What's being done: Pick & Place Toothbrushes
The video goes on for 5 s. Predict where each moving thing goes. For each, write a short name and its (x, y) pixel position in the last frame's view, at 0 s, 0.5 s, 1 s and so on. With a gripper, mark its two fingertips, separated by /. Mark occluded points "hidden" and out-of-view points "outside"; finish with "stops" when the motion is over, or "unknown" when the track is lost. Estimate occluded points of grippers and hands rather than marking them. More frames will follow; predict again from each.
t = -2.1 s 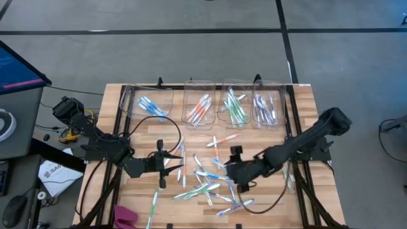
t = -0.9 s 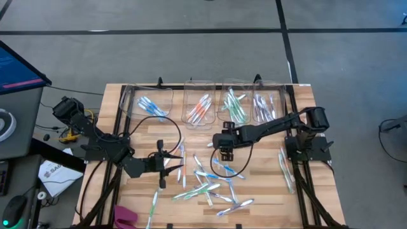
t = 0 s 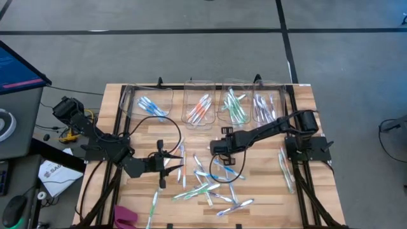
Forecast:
orange toothbrush: (223, 144) (225, 152) (226, 170) (223, 179) (212, 182) (203, 180) (197, 174) (196, 174) (196, 174) (195, 173) (193, 164)
robot's left gripper: (183, 158)/(184, 165) (183, 158)/(184, 165) (183, 158)/(184, 165) (185, 159)/(186, 165) (191, 154)/(192, 167) (195, 167)/(192, 183) (196, 167)/(192, 183) (196, 170)/(193, 181) (195, 174)/(194, 175) (195, 173)/(195, 174) (197, 165)/(197, 165)
robot's right gripper: (225, 147)/(224, 145) (228, 151)/(228, 151) (232, 158)/(232, 158) (226, 168)/(226, 167) (211, 178)/(211, 178) (198, 178)/(198, 178) (193, 173)/(193, 172) (192, 172)/(192, 172) (194, 172)/(194, 169) (217, 167)/(219, 161) (251, 161)/(254, 155)

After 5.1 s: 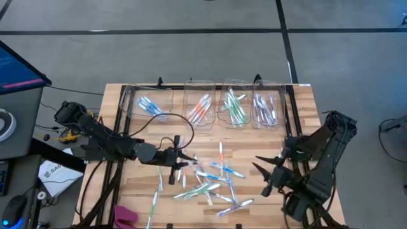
orange toothbrush: (193, 162) (198, 119) (198, 111) (198, 103) (198, 102) (204, 94) stops
robot's left gripper: (198, 162)/(198, 162) (205, 119)/(205, 120) (201, 88)/(201, 89) (201, 92)/(201, 93) (197, 93)/(199, 95) (191, 92)/(197, 96) (193, 99)/(198, 107) (186, 145)/(185, 154) (187, 148)/(187, 157) (191, 149)/(190, 158) (191, 152)/(190, 161)
robot's right gripper: (253, 162)/(255, 156) (259, 147)/(261, 143) (259, 146)/(261, 142) (258, 147)/(261, 143) (258, 147)/(261, 143) (258, 147)/(261, 143) (255, 152)/(258, 148) (245, 165)/(246, 161) (237, 169)/(239, 159) (235, 178)/(236, 168) (236, 174)/(237, 166)

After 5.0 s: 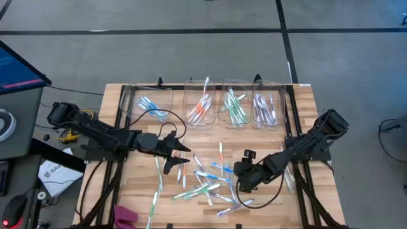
blue toothbrush: (228, 170) (228, 170) (228, 170) (228, 169) (229, 169) (219, 184) (206, 186) (201, 181) (201, 181) (194, 171) (182, 155)
robot's left gripper: (191, 152)/(190, 161) (191, 156)/(189, 165) (195, 159)/(193, 168) (199, 161)/(198, 170) (200, 160)/(198, 170) (200, 159)/(199, 169) (202, 172)/(199, 183) (206, 172)/(203, 184) (205, 177)/(202, 184) (204, 180)/(203, 181) (203, 175)/(203, 176)
robot's right gripper: (236, 174)/(237, 166) (235, 176)/(236, 168) (235, 176)/(236, 169) (236, 172)/(236, 171) (237, 170)/(237, 169) (226, 183)/(226, 182) (211, 185)/(210, 184) (208, 179)/(208, 178) (208, 179)/(208, 178) (208, 179)/(208, 177) (217, 187)/(216, 174)

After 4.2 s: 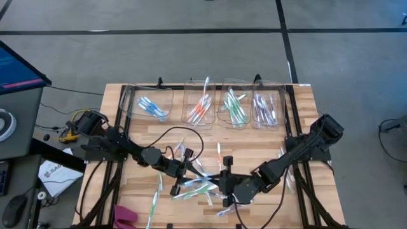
blue toothbrush: (202, 180) (189, 164) (177, 149) (166, 133) (160, 120) (155, 106) stops
robot's left gripper: (204, 178)/(202, 183) (203, 180)/(203, 181) (198, 165)/(198, 165) (176, 119)/(176, 119) (160, 97)/(160, 98) (152, 95)/(153, 97) (147, 96)/(150, 100) (155, 106)/(159, 113) (164, 126)/(166, 133) (171, 147)/(171, 154) (175, 159)/(173, 167)
robot's right gripper: (208, 178)/(208, 177) (210, 180)/(210, 173) (221, 186)/(220, 173) (227, 179)/(229, 166) (227, 177)/(228, 164) (227, 177)/(228, 164) (227, 177)/(228, 164) (228, 176)/(230, 163) (227, 178)/(229, 165) (226, 175)/(230, 163) (229, 172)/(232, 160)

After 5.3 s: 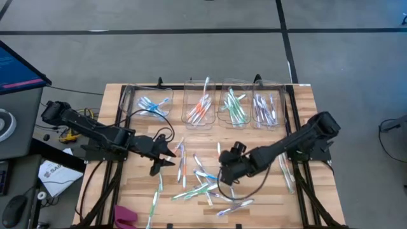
orange toothbrush: (220, 160) (220, 160) (220, 160) (220, 160) (220, 160) (220, 160) (218, 164) (211, 170) (209, 170) (209, 169) (206, 166)
light blue toothbrush: (230, 181) (230, 181) (230, 181) (230, 181) (236, 179) (258, 169) stops
robot's left gripper: (176, 157)/(175, 164) (176, 156)/(176, 163) (177, 152)/(177, 159) (177, 152)/(177, 159) (176, 153)/(176, 160) (177, 153)/(177, 160) (189, 159)/(188, 167) (202, 162)/(200, 173) (205, 164)/(202, 176) (205, 163)/(203, 172) (205, 162)/(204, 170)
robot's right gripper: (221, 167)/(225, 156) (216, 156)/(223, 147) (216, 153)/(223, 146) (214, 156)/(221, 148) (215, 154)/(218, 150) (218, 152)/(219, 152) (214, 163)/(214, 162) (210, 169)/(210, 168) (210, 169)/(210, 168) (209, 168)/(209, 167) (208, 165)/(208, 165)

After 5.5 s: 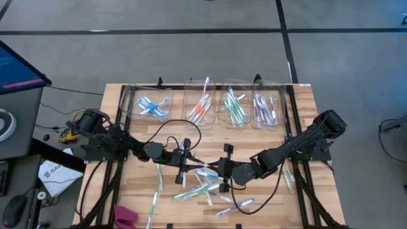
orange toothbrush: (206, 166) (200, 149) (195, 133) (189, 116) (192, 111) (195, 107) (197, 107) (198, 111) stops
robot's left gripper: (205, 164)/(204, 167) (205, 165)/(205, 166) (203, 161)/(203, 162) (189, 116)/(189, 117) (191, 102)/(192, 103) (191, 101)/(193, 103) (190, 102)/(193, 106) (190, 103)/(194, 111) (192, 129)/(194, 140) (189, 142)/(190, 153) (189, 142)/(190, 153)
robot's right gripper: (207, 166)/(208, 165) (207, 170)/(208, 162) (221, 167)/(225, 155) (232, 165)/(237, 153) (230, 162)/(236, 150) (230, 163)/(236, 151) (230, 164)/(235, 152) (230, 164)/(235, 152) (239, 182)/(240, 169) (255, 178)/(254, 167) (251, 178)/(250, 168)

